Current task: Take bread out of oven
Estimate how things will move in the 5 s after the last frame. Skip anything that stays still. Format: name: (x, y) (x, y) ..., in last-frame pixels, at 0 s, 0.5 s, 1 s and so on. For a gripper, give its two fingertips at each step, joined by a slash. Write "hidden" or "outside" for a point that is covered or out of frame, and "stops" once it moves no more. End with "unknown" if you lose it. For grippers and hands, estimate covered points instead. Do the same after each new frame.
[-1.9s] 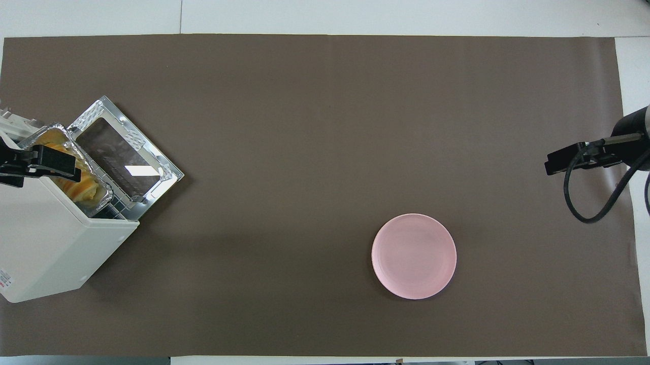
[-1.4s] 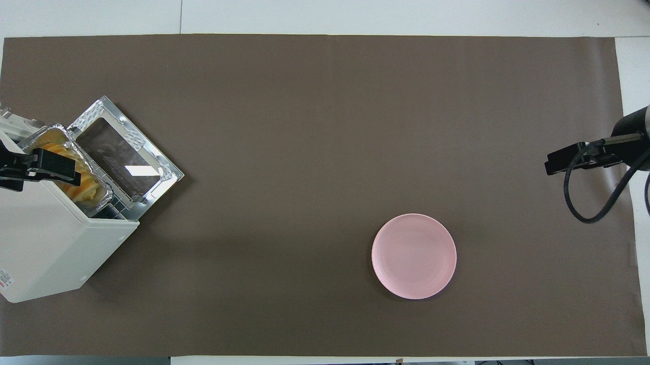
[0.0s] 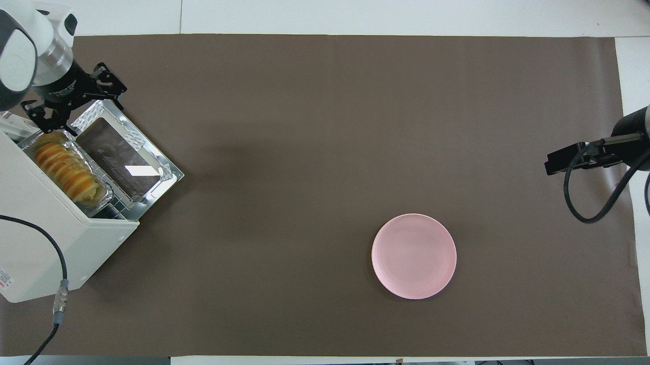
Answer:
aluminium foil tray: (67, 170) (67, 170) (67, 170) (68, 170) (75, 163) (147, 148) (253, 150) (297, 170) (301, 174) stops
golden ridged bread: (67, 170) (67, 170) (67, 170) (68, 170) (77, 158) (151, 140) hidden (303, 167) stops
robot's left gripper: (120, 108)/(80, 133) (114, 134)/(77, 157) (119, 147)/(83, 170) (121, 151)/(90, 171) (102, 164)/(100, 165) (153, 114)/(151, 115) (284, 146)/(282, 146) (325, 175)/(323, 175) (338, 167)/(310, 169) (236, 117)/(193, 131) (91, 132)/(42, 149)
robot's right gripper: (604, 161)/(551, 168) (604, 161)/(551, 168) (604, 161)/(551, 168) (603, 161)/(550, 168) (602, 161)/(549, 168) (603, 161)/(550, 168) (604, 163)/(551, 171) (606, 166)/(552, 173) (602, 167)/(549, 175) (498, 168)/(450, 171) (397, 170)/(356, 167)

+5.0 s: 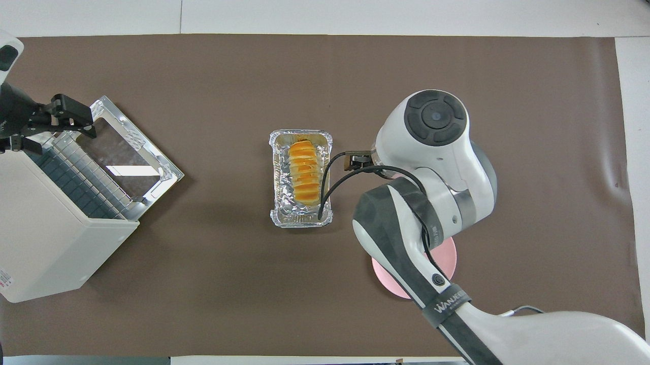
aluminium foil tray: (301, 178) (301, 178) (301, 178) (301, 178) (313, 170) (360, 145) (405, 140) (420, 142) stops
golden ridged bread: (304, 172) (304, 172) (304, 172) (304, 172) (317, 164) (366, 139) (408, 135) (420, 137) stops
robot's left gripper: (94, 130)/(44, 147) (84, 152)/(33, 168) (76, 179)/(23, 192) (71, 182)/(19, 193) (73, 182)/(20, 191) (74, 180)/(22, 189) (71, 179)/(18, 188) stops
robot's right gripper: (400, 170)/(360, 168) (361, 164)/(325, 159) (355, 165)/(322, 163) (335, 168)/(328, 168) (335, 162)/(334, 162) (404, 132)/(403, 132) (444, 130)/(443, 130) (456, 138)/(441, 137) (464, 135)/(426, 134) (446, 139)/(410, 137) (434, 140)/(412, 139)

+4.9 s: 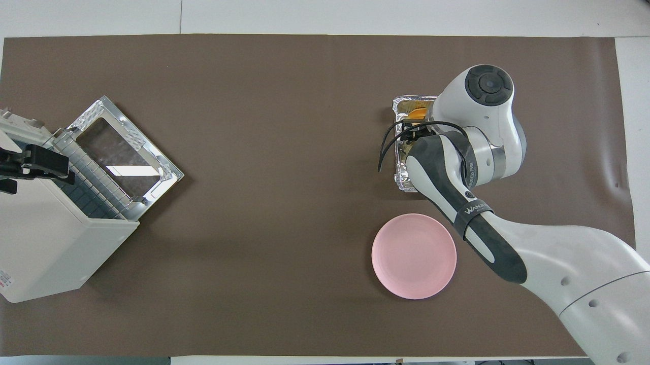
golden ridged bread: (421, 140) (423, 140) (436, 141) (439, 171) (422, 228) (415, 249) (406, 252) stops
robot's right gripper: (437, 140)/(410, 139) (430, 140)/(424, 140) (440, 140)/(436, 140) (442, 177)/(438, 177) (423, 236)/(419, 236) (418, 251)/(414, 251) (413, 252)/(407, 252) (430, 242)/(395, 241) (526, 188)/(479, 192) (604, 186)/(549, 195) (609, 182)/(557, 188)

